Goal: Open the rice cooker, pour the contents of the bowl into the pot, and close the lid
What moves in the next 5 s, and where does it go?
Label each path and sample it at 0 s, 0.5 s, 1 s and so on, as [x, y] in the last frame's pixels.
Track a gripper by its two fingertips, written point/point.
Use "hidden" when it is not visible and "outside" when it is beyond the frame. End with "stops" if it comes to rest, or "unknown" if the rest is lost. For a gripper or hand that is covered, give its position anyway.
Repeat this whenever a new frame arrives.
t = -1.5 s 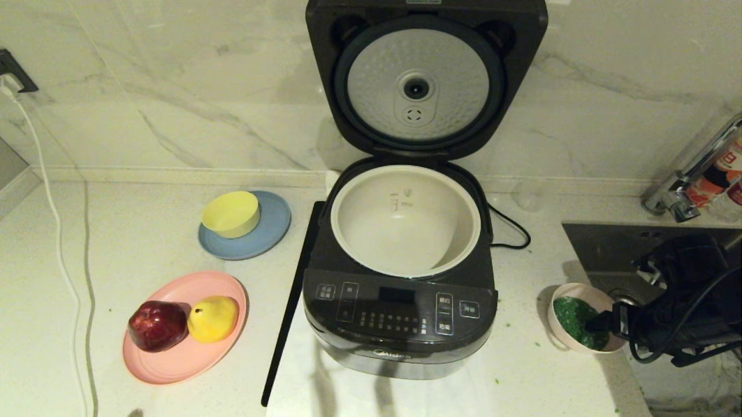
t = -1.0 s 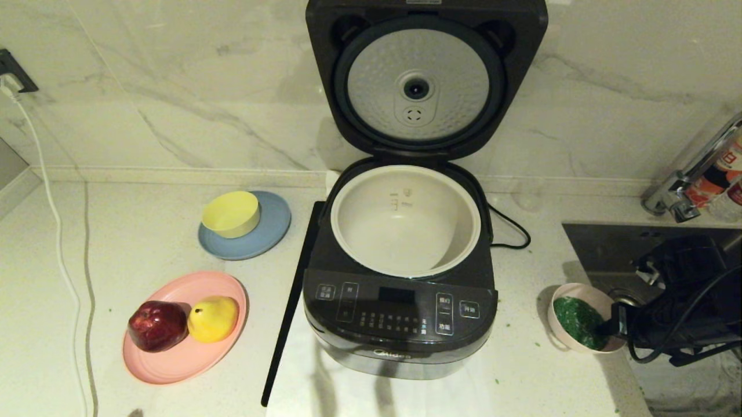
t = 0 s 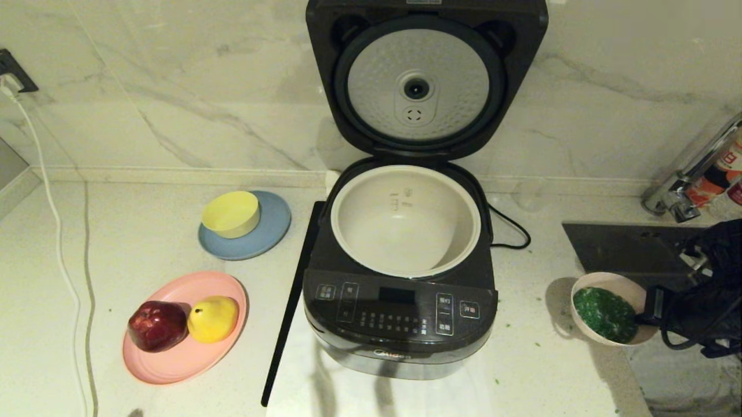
pink bowl: [614, 309] [662, 310] [710, 311] [741, 311] [741, 309] [741, 307] [741, 305] [726, 299] [696, 288] [663, 276] [635, 257]
robot's right gripper: [635, 320]/[636, 321] [687, 312]/[688, 313] outside outside outside outside outside [740, 321]/[740, 322] [709, 305]/[710, 306] [681, 289]/[683, 290] [656, 265]/[657, 266]

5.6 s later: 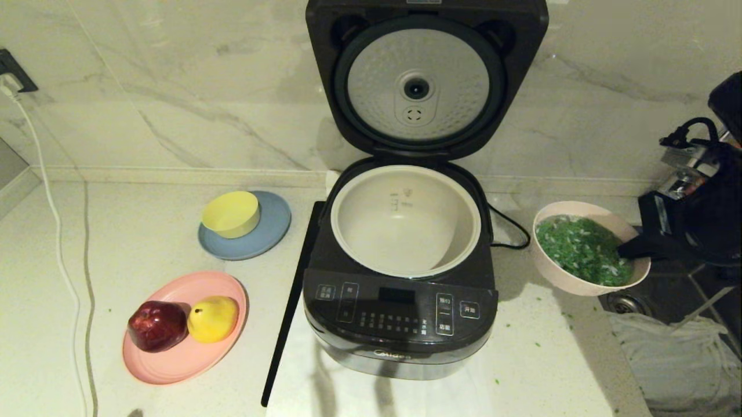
pink bowl: [590, 248] [541, 237] [499, 222] [458, 225] [427, 230] [409, 232] [405, 227] [419, 216] [424, 202] [418, 186] [410, 181]
robot's right gripper: [608, 256]/[609, 257] [561, 246]/[562, 247] [520, 233]/[521, 234] [475, 230]/[476, 231] [451, 238]/[453, 239] [432, 239]/[434, 239] [433, 238]/[434, 239] [448, 220]/[449, 220] [457, 197]/[458, 197] [449, 182]/[450, 182] [440, 173]/[442, 173]

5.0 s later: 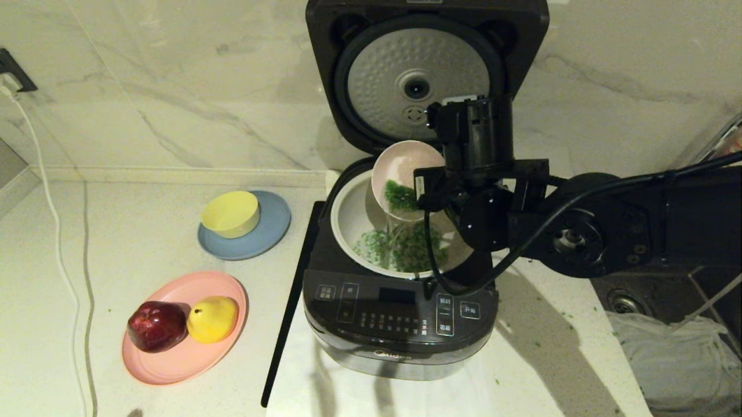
pink bowl: [410, 181] [408, 173] [406, 164] [402, 167] [398, 169] [406, 175] [414, 161] [414, 155] [442, 212] [531, 249] [591, 259]
robot's right gripper: [440, 173]/[442, 173] [445, 152]/[446, 152] [438, 150]/[440, 150] [426, 162]/[427, 162] [431, 154]/[433, 154] [436, 162]/[438, 161] [449, 143]/[450, 143] [446, 149]/[448, 149] [470, 218]/[472, 218] [551, 248]/[553, 248] [633, 260]/[635, 261]

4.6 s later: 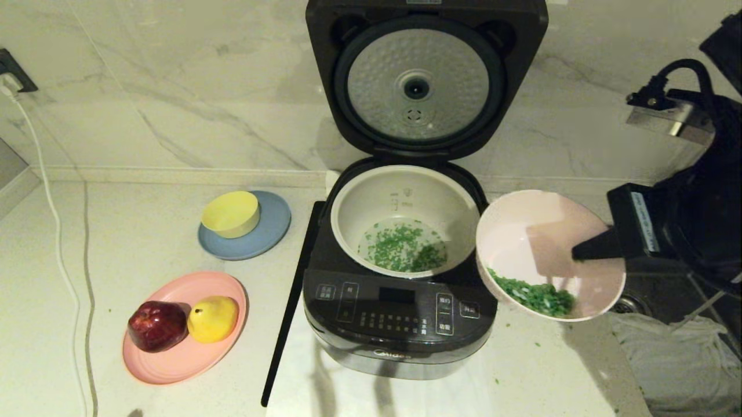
pink bowl: [551, 255] [601, 261] [652, 266] [707, 288] [741, 319] hidden hidden hidden hidden [741, 297] [739, 292]
robot's right gripper: [570, 255]/[572, 256] [641, 259]/[642, 260] [671, 274]/[672, 275] [721, 310]/[722, 311] outside outside outside outside outside outside outside

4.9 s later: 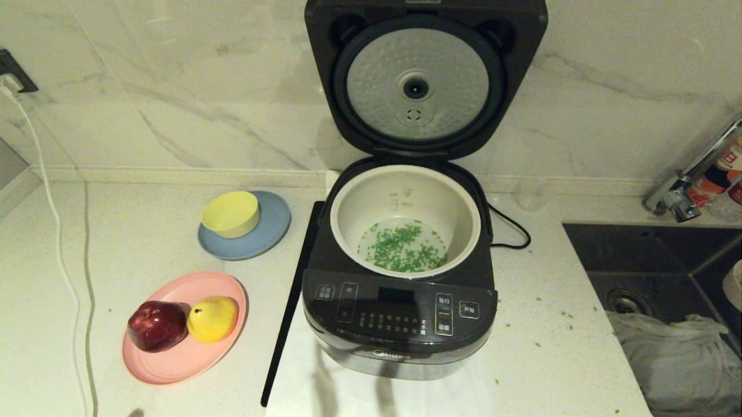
pink bowl: [741, 293] [729, 290] [716, 286] [688, 285] [649, 285] [606, 273] [550, 254] [486, 238] [430, 231] [403, 228] [407, 213]
robot's right gripper: outside outside [737, 315]/[738, 316] [701, 305]/[702, 306] [663, 305]/[665, 306] [624, 291]/[625, 291] [570, 272]/[571, 273] [510, 242]/[511, 243] [449, 240]/[450, 240] [423, 243]/[425, 244] [425, 228]/[427, 228]

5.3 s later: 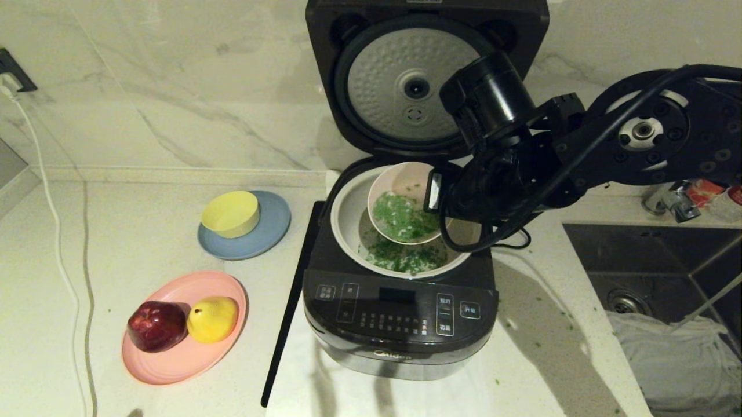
pink bowl: [409, 203] [423, 192] [417, 175] [413, 155] [405, 163] [399, 172] [400, 168] [401, 165] [399, 160] [388, 184] [395, 172]
robot's right gripper: [440, 209]/[441, 209] [456, 189]/[457, 189] [446, 165]/[448, 164] [446, 137]/[447, 136] [433, 151]/[434, 151] [429, 153]/[431, 152] [433, 151]/[434, 151] [436, 146]/[437, 146] [433, 146]/[434, 145] [420, 173]/[421, 172] [427, 156]/[429, 156]

